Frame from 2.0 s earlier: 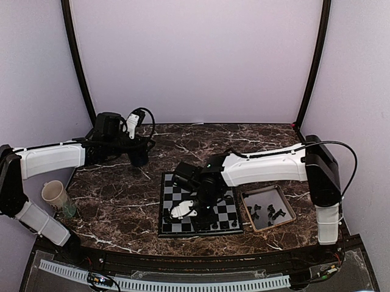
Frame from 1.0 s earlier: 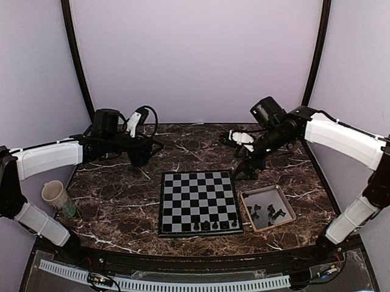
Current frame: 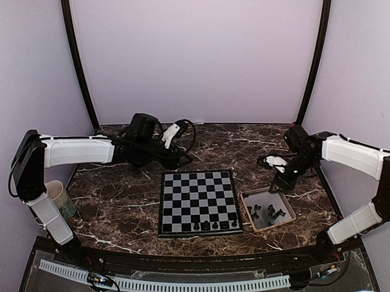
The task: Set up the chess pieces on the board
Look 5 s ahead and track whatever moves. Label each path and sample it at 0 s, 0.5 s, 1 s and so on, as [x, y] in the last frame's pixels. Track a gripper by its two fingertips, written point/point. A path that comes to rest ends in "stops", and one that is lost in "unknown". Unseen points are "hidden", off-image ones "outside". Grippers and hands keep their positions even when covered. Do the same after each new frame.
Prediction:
black chess knight: [271, 208] [271, 208] [271, 208] [270, 208] [270, 207] [266, 204] [267, 201] [271, 207] [266, 204] [261, 199] [260, 199]
robot's left gripper: [183, 153]/[190, 160] [189, 161]/[197, 172] [190, 164]/[197, 176] [190, 166]/[197, 178] [191, 168]/[197, 180] [192, 169]/[198, 182] [195, 184]/[198, 199] [199, 180]/[201, 196] [200, 183]/[203, 199] stops
robot's right gripper: [270, 192]/[274, 183] [268, 202]/[270, 194] [268, 203]/[272, 195] [272, 211]/[275, 202] [275, 208]/[277, 203] [269, 204]/[270, 201] [243, 180]/[244, 178] [258, 192]/[261, 186] [269, 205]/[272, 198] [270, 207]/[272, 202] [265, 203]/[268, 196]

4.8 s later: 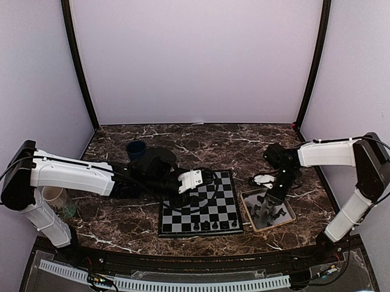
black chess knight: [260, 199] [259, 198] [261, 194] [243, 165] [225, 171] [222, 168] [219, 167] [209, 162] [186, 172] [173, 202] [173, 218]
robot's left gripper: [200, 184]/[203, 200] [199, 185]/[202, 202] [198, 181]/[203, 196] [198, 154]/[206, 153] [213, 168]/[218, 164] [216, 168]/[219, 164] [219, 169]/[220, 167] [213, 165]/[214, 164] [182, 164]/[183, 165] [170, 206]/[171, 208] [173, 218]/[174, 220]
robot's right gripper: [268, 206]/[272, 199] [262, 201]/[265, 196] [261, 196]/[263, 192] [241, 166]/[242, 163] [225, 174]/[226, 170] [223, 172]/[224, 169] [222, 172]/[223, 168] [230, 176]/[232, 165] [257, 173]/[261, 166] stops

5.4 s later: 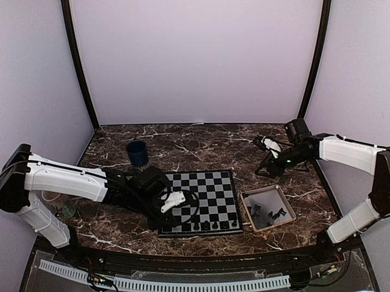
black chess pawn: [271, 214] [271, 214] [271, 214] [271, 214] [271, 214] [271, 214] [271, 214] [271, 214] [271, 214] [272, 214] [256, 202]
robot's left gripper: [174, 222]/[174, 223] [177, 224]/[177, 226] [176, 223]/[178, 228] [177, 212]/[180, 224] [205, 190]/[209, 201] [208, 182]/[214, 194] [190, 179]/[197, 189] [191, 178]/[197, 188] [191, 178]/[198, 188] [191, 178]/[198, 189] [186, 173]/[193, 183]
robot's right gripper: [256, 173]/[261, 165] [256, 173]/[260, 166] [256, 174]/[260, 167] [259, 176]/[263, 169] [276, 189]/[280, 182] [277, 211]/[279, 203] [269, 214]/[271, 208] [269, 214]/[270, 208] [270, 213]/[271, 209] [272, 213]/[272, 210] [262, 196]/[263, 194]

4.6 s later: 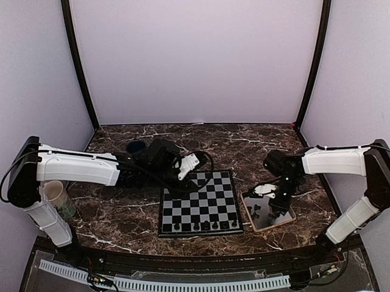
black chess pawn: [272, 214] [254, 200] [238, 203] [233, 211] [232, 215] stops
black chess pawn: [275, 217] [275, 217] [275, 217] [275, 217] [275, 217] [275, 217] [275, 217] [275, 216] [274, 216] [270, 208] [246, 196]
robot's left gripper: [191, 179]/[198, 189] [184, 170]/[191, 180] [167, 151]/[177, 159] [163, 146]/[174, 153] stops
robot's right gripper: [272, 213]/[273, 210] [260, 194]/[260, 191] [235, 205]/[235, 202] [232, 215]/[232, 212] [232, 217]/[232, 213] [235, 207]/[235, 201] [269, 212]/[270, 206] [275, 216]/[276, 210] [275, 216]/[275, 211] [271, 211]/[272, 208] [247, 195]/[247, 193]

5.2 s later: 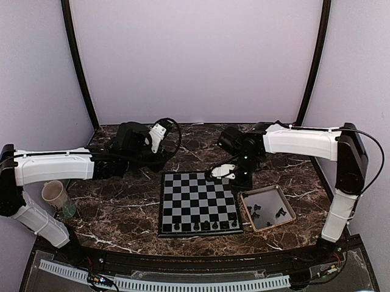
black chess pawn: [235, 192] [222, 210] [222, 215] stops
black chess pawn: [278, 214] [278, 214] [278, 214] [278, 214] [278, 214] [278, 214] [278, 214] [278, 214] [278, 214] [262, 202] [241, 190]
robot's left gripper: [161, 147]/[172, 154] [156, 141]/[167, 147] stops
robot's right gripper: [234, 193]/[234, 190] [223, 210]/[223, 207] [223, 217]/[222, 213] [223, 218]/[222, 214] [225, 206]/[224, 200] [267, 198]/[268, 193] [281, 207]/[283, 202] [280, 213]/[282, 208] [278, 214]/[278, 211] [267, 205]/[268, 203] [237, 191]/[237, 189]

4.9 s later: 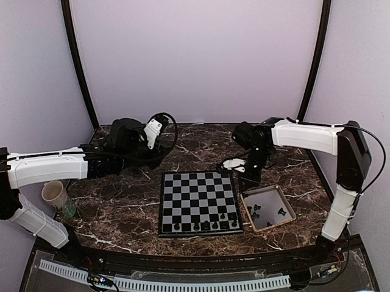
black chess pawn: [243, 189] [231, 199] [219, 209] [213, 215] stops
robot's left gripper: [158, 141]/[169, 149] [157, 140]/[168, 147] [157, 140]/[168, 147] [157, 140]/[168, 147] [157, 140]/[168, 147] [152, 136]/[174, 150] [166, 144]/[186, 158] [204, 139]/[223, 158] [225, 161]/[234, 178] [225, 164]/[234, 181] [224, 166]/[233, 182]
robot's right gripper: [241, 191]/[241, 189] [217, 203]/[217, 201] [214, 213]/[214, 211] [214, 216]/[214, 214] [214, 219]/[214, 214] [228, 188]/[229, 167] [261, 181]/[269, 160] [277, 168]/[292, 151] [287, 202]/[292, 193] [288, 213]/[290, 207] [285, 213]/[287, 207]

